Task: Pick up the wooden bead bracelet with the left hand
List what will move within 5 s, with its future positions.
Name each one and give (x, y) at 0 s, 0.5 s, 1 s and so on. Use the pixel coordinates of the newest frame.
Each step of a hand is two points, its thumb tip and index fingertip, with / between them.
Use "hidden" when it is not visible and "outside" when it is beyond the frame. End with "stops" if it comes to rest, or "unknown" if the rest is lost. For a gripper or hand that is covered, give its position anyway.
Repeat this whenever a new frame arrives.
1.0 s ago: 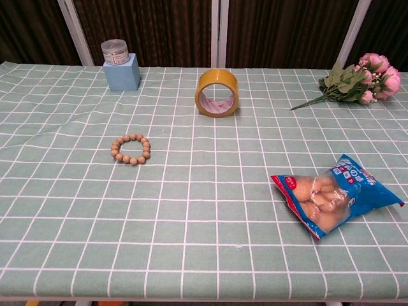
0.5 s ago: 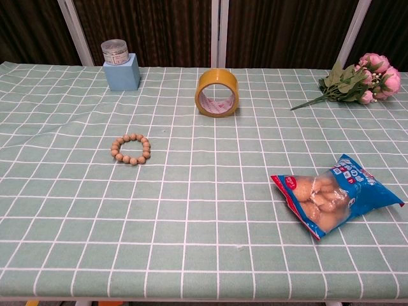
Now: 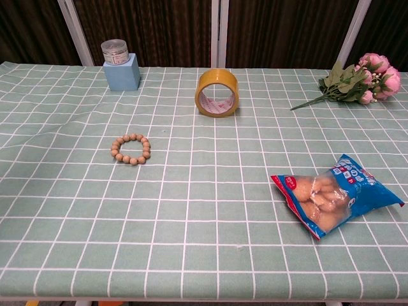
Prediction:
wooden bead bracelet: (131, 149) (131, 149) (131, 149) (131, 149) (131, 149) (130, 150) (129, 130) (122, 103) (117, 98) (111, 96) (102, 95)
left robot hand: outside (95, 154)/(126, 124) (115, 166)/(144, 138) (115, 170)/(137, 147) (120, 163)/(129, 153) (124, 159)/(126, 152) (123, 107)/(126, 120) (121, 85)/(126, 85) (109, 71)/(120, 83) (106, 77)/(111, 82) (103, 77)/(102, 82)

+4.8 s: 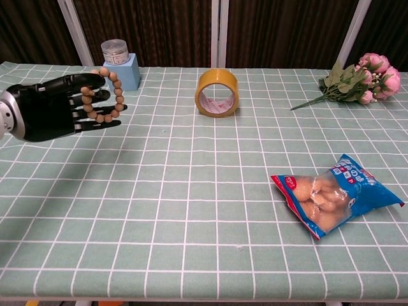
wooden bead bracelet: (103, 95) (102, 95) (101, 92) (101, 88) (107, 102) (111, 109) (111, 109) (111, 107) (115, 103) (119, 95) (133, 119)
left robot hand: (104, 80)/(102, 83) (103, 73)/(103, 80) (98, 64)/(102, 78) (81, 43)/(99, 74) (94, 59)/(106, 88) (105, 76)/(109, 96) (105, 85)/(109, 95) (102, 83)/(109, 93) (100, 83)/(113, 90) (96, 80)/(120, 86) (107, 91)/(122, 107)

